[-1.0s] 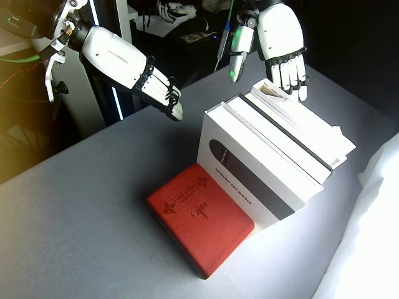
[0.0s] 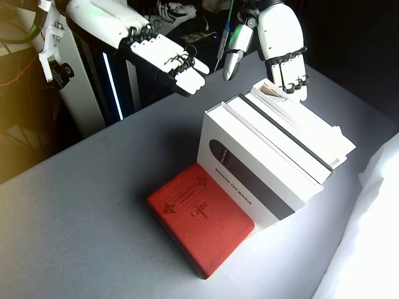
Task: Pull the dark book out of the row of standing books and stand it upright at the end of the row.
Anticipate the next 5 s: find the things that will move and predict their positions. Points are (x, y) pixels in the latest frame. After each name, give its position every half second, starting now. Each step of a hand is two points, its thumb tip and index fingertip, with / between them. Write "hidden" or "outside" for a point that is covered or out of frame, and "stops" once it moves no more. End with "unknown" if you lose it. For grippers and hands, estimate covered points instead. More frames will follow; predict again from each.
dark hardcover book: (261, 160) (261, 160) (261, 160) (261, 160) (261, 160) (261, 160) (261, 159) (257, 154) (250, 144) (240, 133) (229, 124)
left robot hand: (161, 70)/(208, 71) (169, 61)/(222, 64) (177, 52)/(236, 58) (185, 56)/(246, 63) (191, 67)/(252, 76) (195, 78)/(255, 90) (196, 85)/(253, 100) (190, 79)/(246, 93) (177, 69)/(231, 82) (165, 61)/(215, 71) (155, 60)/(201, 69)

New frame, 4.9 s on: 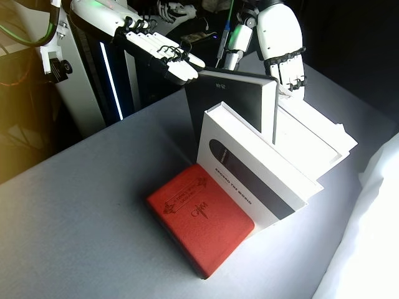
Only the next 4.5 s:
dark hardcover book: (232, 125) (216, 120) (204, 121) (201, 127) (197, 132) (197, 134) stops
left robot hand: (157, 57)/(204, 66) (148, 72)/(186, 82) (136, 82)/(169, 97) (131, 89)/(163, 104) (126, 96)/(156, 112) (129, 90)/(158, 106) (134, 81)/(162, 96) (136, 76)/(166, 89) (136, 73)/(168, 85) (139, 66)/(173, 79)

